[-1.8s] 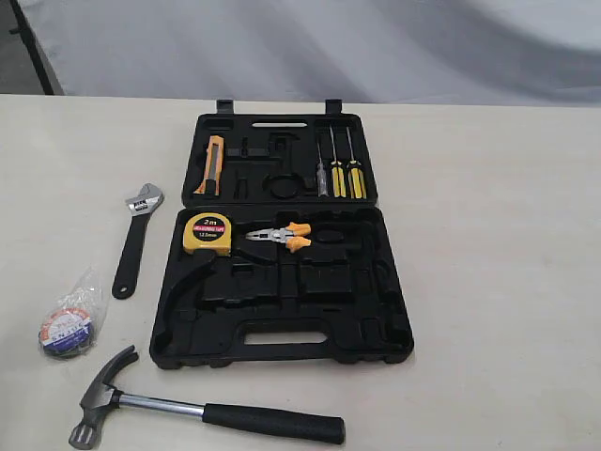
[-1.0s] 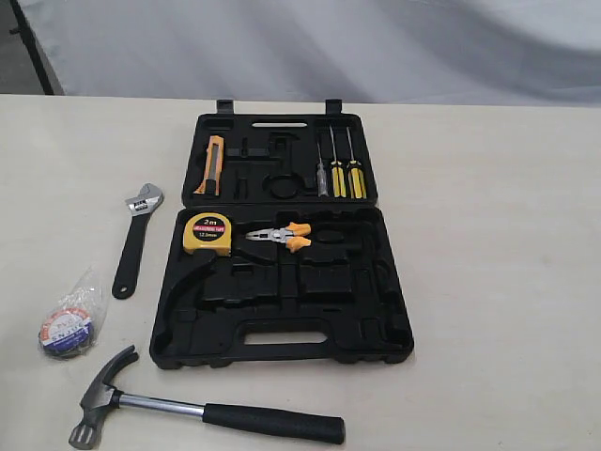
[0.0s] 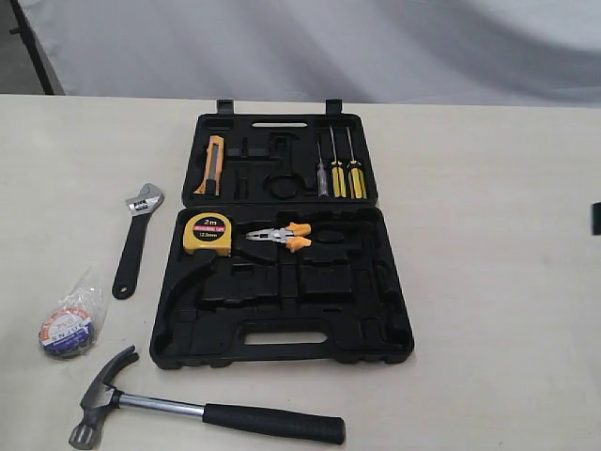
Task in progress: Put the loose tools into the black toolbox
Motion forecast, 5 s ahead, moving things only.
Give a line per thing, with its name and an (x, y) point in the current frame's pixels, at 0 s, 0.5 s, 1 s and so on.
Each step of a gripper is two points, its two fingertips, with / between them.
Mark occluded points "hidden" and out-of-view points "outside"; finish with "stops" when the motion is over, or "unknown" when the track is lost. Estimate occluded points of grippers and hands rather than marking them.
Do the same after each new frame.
claw hammer with black grip: (199, 410) (199, 410) (199, 410) (199, 410) (214, 386) (240, 347) (265, 308) (273, 297) (272, 300) stops
robot's right gripper: outside (380, 332)/(380, 332) (175, 383)/(175, 383) (111, 437)/(136, 385) (131, 430)/(147, 393) (142, 339)/(150, 320) (225, 298)/(226, 284) (214, 318)/(218, 282) (219, 267)/(219, 266) (228, 303)/(228, 303) (225, 308)/(225, 308)

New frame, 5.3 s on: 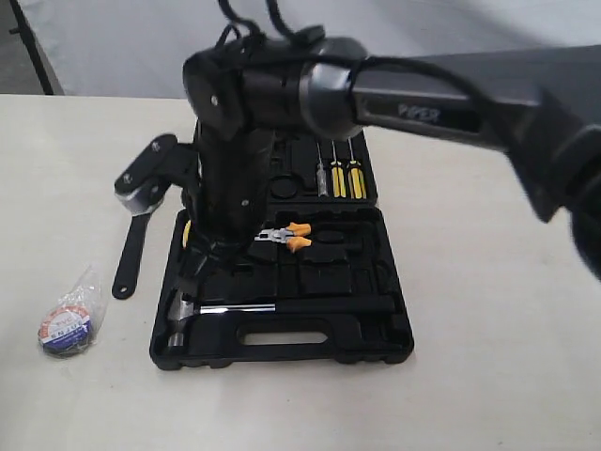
tape roll in plastic wrap: (70, 324) (70, 324) (70, 324) (70, 324) (85, 284) (258, 158) (282, 171) (287, 177) stops
robot's right gripper: (226, 266)/(226, 265) (219, 242)/(219, 242) (61, 290)/(68, 285) (27, 362)/(90, 308) (64, 315)/(103, 272) (227, 170)/(266, 156) (275, 187)/(312, 178) (264, 191)/(304, 185) (276, 158)/(309, 151) (295, 180)/(295, 180) (299, 160)/(299, 160)

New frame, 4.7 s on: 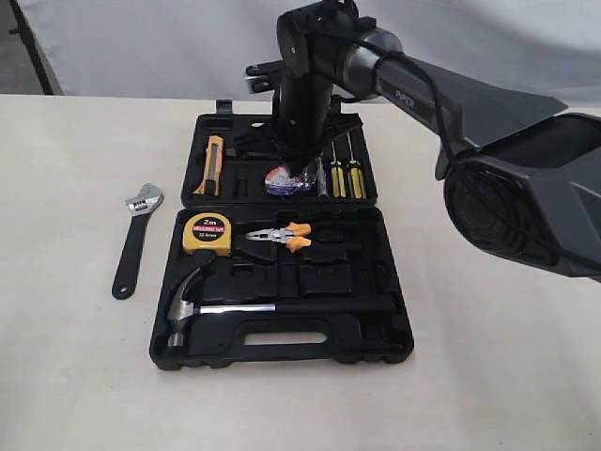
adjustable wrench with black handle: (135, 239) (135, 239) (135, 239) (135, 239) (135, 239) (135, 239) (135, 239) (133, 241) (132, 244) (131, 257) (115, 282)
robot's right gripper: (293, 174)/(293, 174) (300, 168)/(300, 168) (294, 158)/(294, 158) (290, 173)/(290, 173) (291, 168)/(291, 168) (217, 169)/(217, 169) (133, 277)/(133, 277) (121, 299)/(121, 299) (116, 273)/(116, 273) (115, 298)/(115, 298) (42, 315)/(42, 315)

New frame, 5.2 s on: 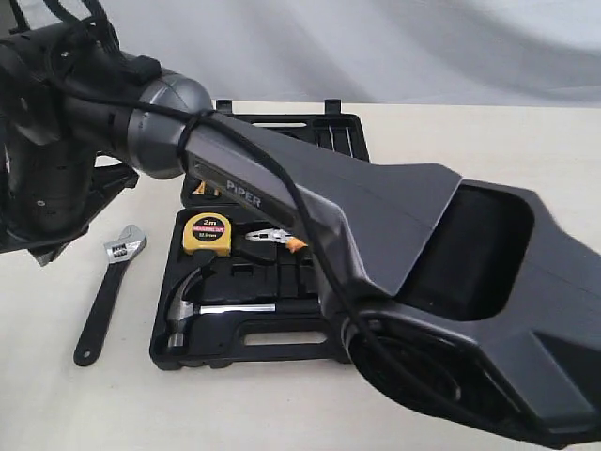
adjustable wrench with black handle: (108, 292) (108, 292) (102, 299) (104, 301) (108, 300) (109, 300) (100, 303) (79, 311) (85, 311) (89, 316) (90, 315)
robot's right gripper: (39, 263)/(39, 263) (85, 330)/(85, 330) (51, 342)/(51, 342) (63, 344)/(63, 344) (44, 258)/(44, 258) (85, 267)/(128, 255) (88, 295)/(128, 286) (64, 309)/(86, 297) (71, 291)/(81, 285) (62, 278)/(62, 278) (56, 323)/(98, 291)

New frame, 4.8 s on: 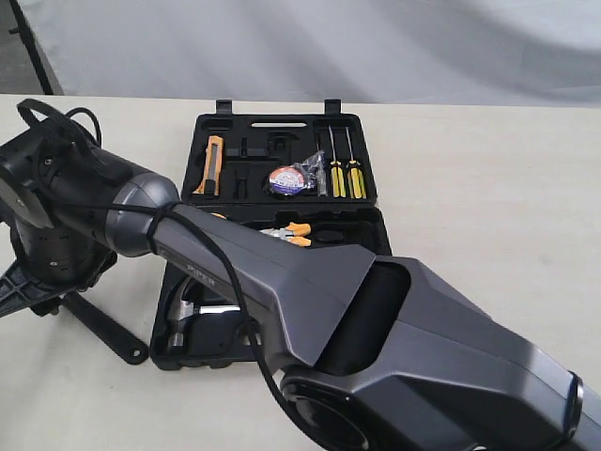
adjustable wrench with black handle: (89, 316) (90, 315) (80, 296) (107, 242) (192, 242) (304, 268) (300, 273) (298, 274) stops
robot's right gripper: (49, 306)/(85, 280) (68, 315)/(88, 300) (57, 297)/(77, 282) (32, 232)/(56, 218) (223, 249)/(237, 232) (281, 275)/(288, 258) (277, 281)/(283, 264) (274, 279)/(282, 257) (292, 228)/(293, 227) (353, 283)/(353, 283) (364, 307)/(364, 307)

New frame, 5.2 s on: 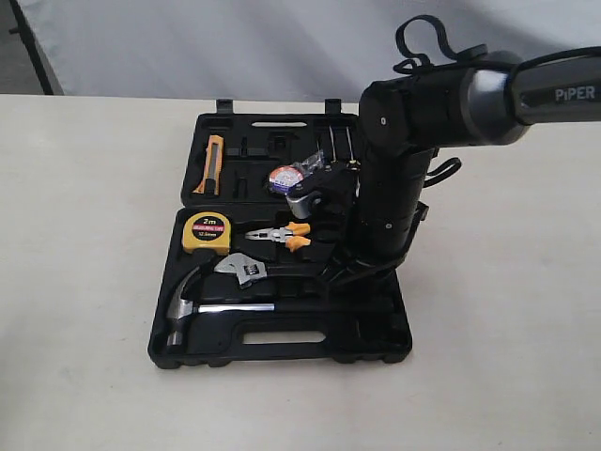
robot's right gripper: (362, 293)/(362, 293) (340, 263)/(340, 263) (320, 268)/(320, 268) (490, 276)/(490, 276) outside outside outside outside outside stops

